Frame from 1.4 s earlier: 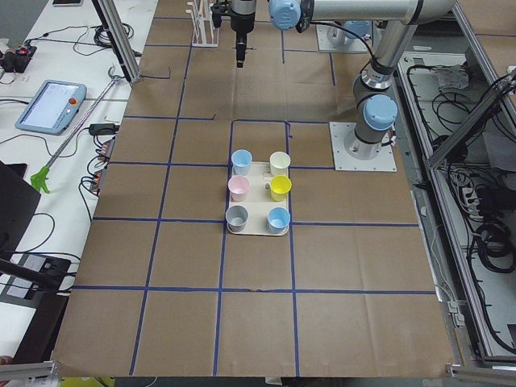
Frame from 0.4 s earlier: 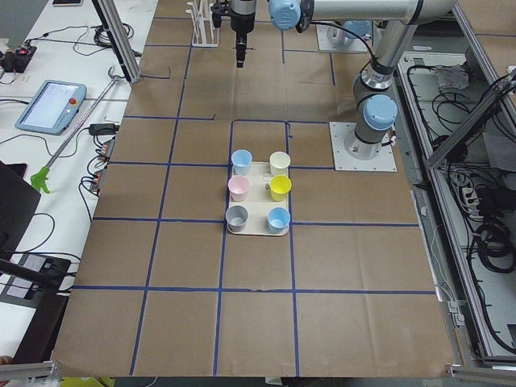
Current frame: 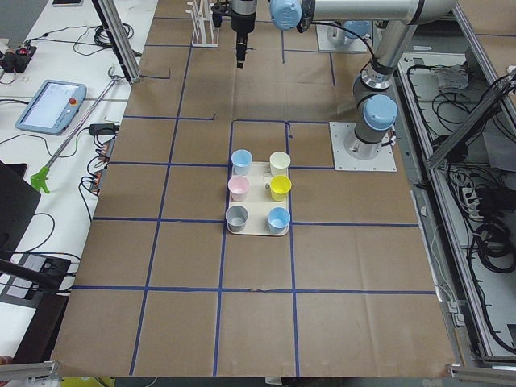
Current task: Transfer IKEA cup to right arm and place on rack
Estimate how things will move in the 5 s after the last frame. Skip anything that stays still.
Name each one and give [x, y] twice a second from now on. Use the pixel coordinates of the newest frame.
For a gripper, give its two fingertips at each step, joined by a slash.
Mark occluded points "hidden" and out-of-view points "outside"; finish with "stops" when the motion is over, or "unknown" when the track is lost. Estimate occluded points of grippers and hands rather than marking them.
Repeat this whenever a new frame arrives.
light blue cup: [241, 162] [241, 162] [241, 162] [241, 162] [241, 162] [241, 162] [241, 162] [241, 162] [242, 163] [236, 152] [227, 135]
robot's left gripper: [240, 68]/[241, 53] [237, 80]/[239, 64] [234, 102]/[237, 84] [228, 116]/[230, 98] [234, 145]/[234, 127] [241, 159]/[241, 141] [246, 161]/[246, 143] [244, 160]/[244, 145] [244, 156]/[244, 151] [243, 152]/[243, 152] [233, 131]/[233, 131]

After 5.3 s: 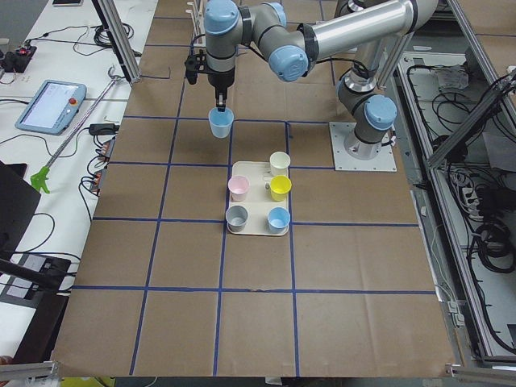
light blue cup: [221, 123] [206, 111] [191, 84] [180, 57] [190, 46] [201, 34] [209, 26] stops
robot's left gripper: [223, 112]/[223, 112] [199, 91]/[199, 91] [186, 63]/[186, 62] [192, 45]/[192, 45] [206, 35]/[206, 35] [215, 31]/[215, 31] [221, 24]/[222, 23] stops
robot's right gripper: outside outside outside outside/[239, 4] outside/[238, 7] outside/[238, 6] outside/[234, 4] outside/[234, 13] [220, 5]/[231, 21] [212, 9]/[223, 25] [206, 12]/[218, 28]

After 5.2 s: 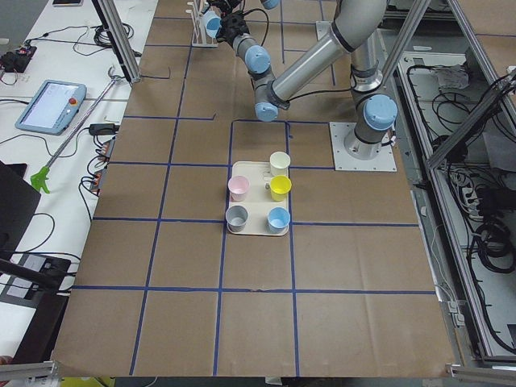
light blue cup: [213, 24] [213, 24] [213, 24] [213, 24] [213, 24] [213, 24] [212, 23] [205, 13] [197, 2] hidden hidden
robot's left gripper: [223, 23]/[223, 23] [223, 23]/[223, 23] [223, 23]/[223, 23] [223, 23]/[223, 23] [223, 23]/[223, 23] [221, 23]/[224, 21] [214, 27]/[228, 19] [206, 35]/[224, 22] [194, 49]/[210, 34] [175, 64]/[186, 45] [179, 69]/[184, 51]
robot's right gripper: [204, 15]/[215, 31] [202, 16]/[213, 32] [202, 17]/[214, 33] [202, 18]/[213, 33] [202, 21]/[211, 32] [203, 21]/[211, 32] [202, 20]/[211, 32] [195, 10]/[203, 22] outside outside outside

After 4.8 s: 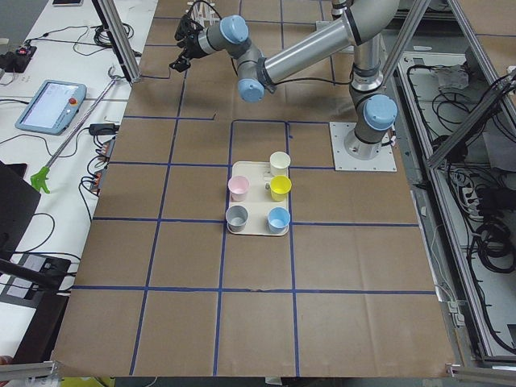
robot's left gripper: [172, 67]/[179, 48] [197, 72]/[200, 56] [231, 68]/[233, 52] [234, 63]/[236, 47] [234, 76]/[235, 59] [244, 98]/[245, 81] [263, 125]/[262, 106] [270, 140]/[269, 121] [274, 152]/[273, 134] [276, 159]/[275, 141] [278, 162]/[277, 145]
robot's right gripper: outside outside outside [178, 3]/outside [182, 11]/[181, 3] [184, 12]/[182, 1] [184, 1]/outside outside outside outside/[201, 2] outside/[202, 1]

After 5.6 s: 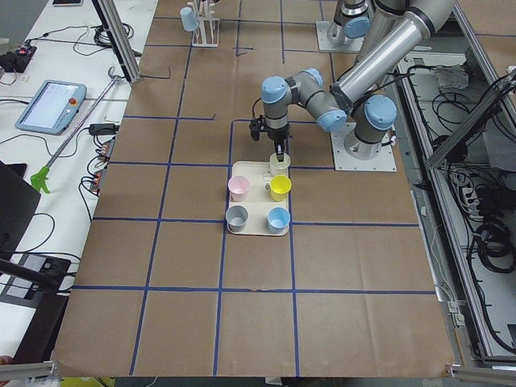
cream cup: [280, 164] [274, 163] [265, 157] [249, 138] [218, 112] [184, 84] [174, 67] [169, 52] [174, 40] [188, 31] [202, 23]
robot's left gripper: [281, 161]/[281, 155] [276, 155]/[276, 155] [259, 142]/[259, 141] [246, 122]/[246, 122] [217, 108]/[217, 108] [188, 77]/[188, 76] [177, 57]/[178, 57] [174, 51]/[175, 51] [190, 36]/[191, 35] [208, 32]/[208, 32] [214, 23]/[215, 23]
robot's right gripper: outside/[202, 1] outside/[201, 6] outside/[201, 11] outside/[204, 12] outside/[214, 3] outside outside/[226, 3] outside/[227, 4] outside/[227, 3] outside/[225, 6] outside/[219, 11]

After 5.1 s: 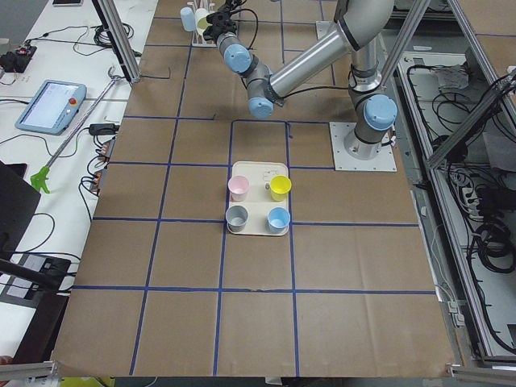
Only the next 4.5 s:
robot's left gripper: [215, 23]/[215, 23] [215, 23]/[215, 22] [215, 23]/[215, 22] [215, 23]/[215, 23] [215, 22]/[215, 22] [215, 22]/[215, 22] [215, 22]/[215, 22] [211, 23]/[215, 21] [205, 25]/[219, 20] [193, 38]/[214, 28]
robot's right gripper: outside/[219, 12] [210, 1]/[220, 19] [205, 5]/[216, 24] [199, 9]/[210, 28] [194, 10]/[206, 29] [193, 13]/[205, 32] stops

